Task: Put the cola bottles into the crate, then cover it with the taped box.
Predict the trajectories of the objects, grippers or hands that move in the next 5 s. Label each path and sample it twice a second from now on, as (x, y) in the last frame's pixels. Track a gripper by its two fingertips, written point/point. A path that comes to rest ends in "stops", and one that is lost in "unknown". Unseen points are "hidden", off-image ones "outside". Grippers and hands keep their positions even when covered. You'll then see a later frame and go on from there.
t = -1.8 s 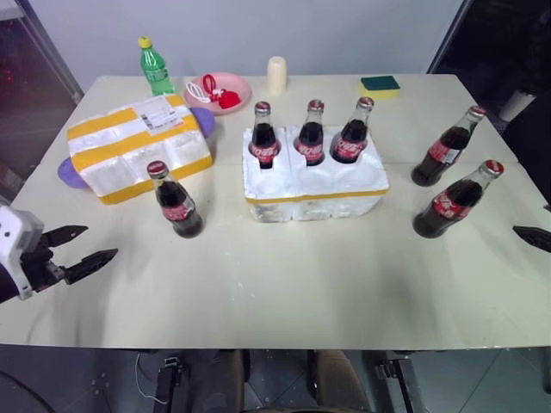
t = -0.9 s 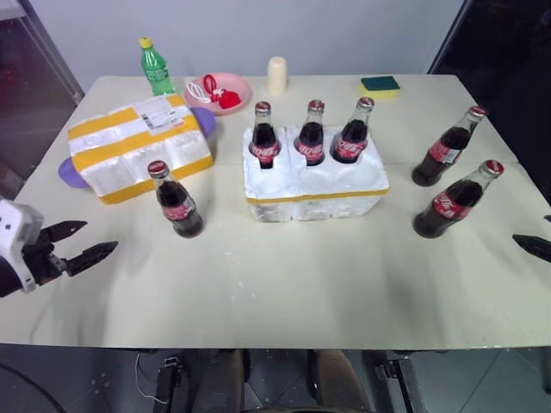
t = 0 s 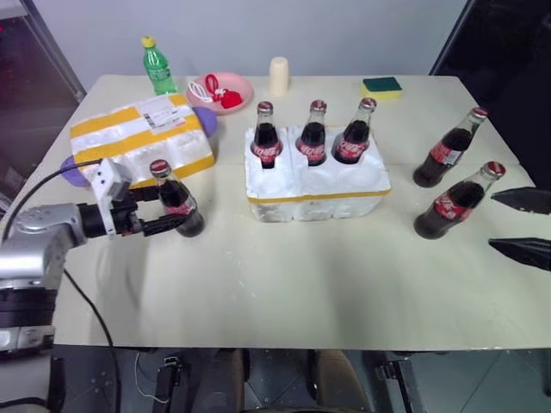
glass cola bottle: (177, 204) (175, 206) (223, 146) (252, 136) (268, 160) (271, 169) stops
glass cola bottle: (453, 203) (453, 203) (453, 203) (453, 203) (453, 203) (453, 203) (453, 203) (453, 203) (410, 181) (358, 154) (328, 151)
left gripper: (171, 189)/(189, 218) (180, 193)/(198, 216) (230, 137)/(249, 160) (257, 125)/(274, 152) (269, 143)/(281, 176) (263, 149)/(277, 186) (268, 168)/(280, 208) (272, 186)/(282, 231) (263, 176)/(277, 218) (251, 165)/(267, 205) (248, 161)/(265, 200)
right gripper: (488, 242)/(491, 196) (487, 231)/(495, 191) (475, 235)/(488, 200) (468, 236)/(489, 205) (465, 234)/(494, 209) (460, 231)/(494, 213) (440, 213)/(474, 199) (420, 196)/(455, 186) (377, 179)/(409, 168) (326, 160)/(356, 145) (340, 152)/(371, 136)

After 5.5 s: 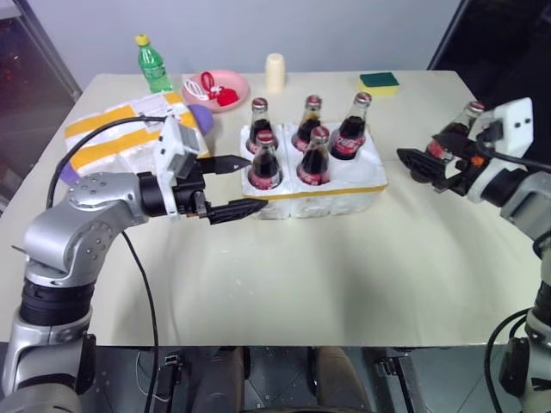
glass cola bottle: (445, 151) (442, 147) (440, 145) (442, 117) (421, 94) (368, 137) (362, 145) (363, 153) (363, 161) stops
left gripper: (251, 162)/(269, 201) (254, 159)/(272, 200) (254, 158)/(272, 199) (254, 157)/(272, 199) (253, 157)/(271, 198) (251, 155)/(269, 195) (249, 154)/(267, 195) (189, 163)/(210, 194) (129, 173)/(154, 193) (67, 178)/(88, 198) (67, 167)/(83, 189)
right gripper: (397, 151)/(432, 136) (427, 151)/(461, 142) (426, 148)/(455, 139) (419, 123)/(447, 113) (393, 115)/(424, 102) (343, 154)/(372, 141) (342, 161)/(368, 145) (373, 144)/(401, 126) (404, 127)/(434, 108) (399, 156)/(424, 127) (417, 164)/(444, 132)

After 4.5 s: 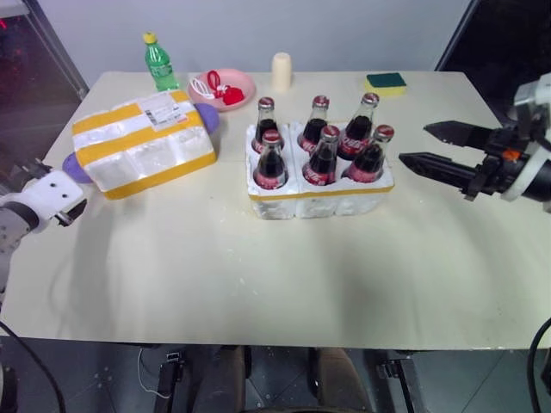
white foam box with yellow tape: (139, 147) (139, 147) (139, 147) (136, 147) (140, 158) (144, 163) (145, 155) (145, 145) (178, 69) (286, 71) (320, 82)
left gripper: (67, 178)/(88, 198) (67, 167)/(83, 189) (77, 162)/(86, 182) (71, 167)/(77, 178) (72, 178)/(77, 186) (72, 179)/(81, 194) (74, 174)/(83, 189) (80, 171)/(84, 179) (92, 91)/(96, 99) (172, 75)/(174, 84) (205, 81)/(206, 90)
right gripper: (399, 156)/(424, 127) (417, 164)/(444, 132) (433, 167)/(465, 137) (423, 169)/(453, 139) (419, 175)/(448, 147) (423, 190)/(449, 157) (423, 198)/(447, 161) (420, 200)/(444, 161) (419, 196)/(443, 160) (407, 195)/(431, 163) (402, 192)/(426, 162)

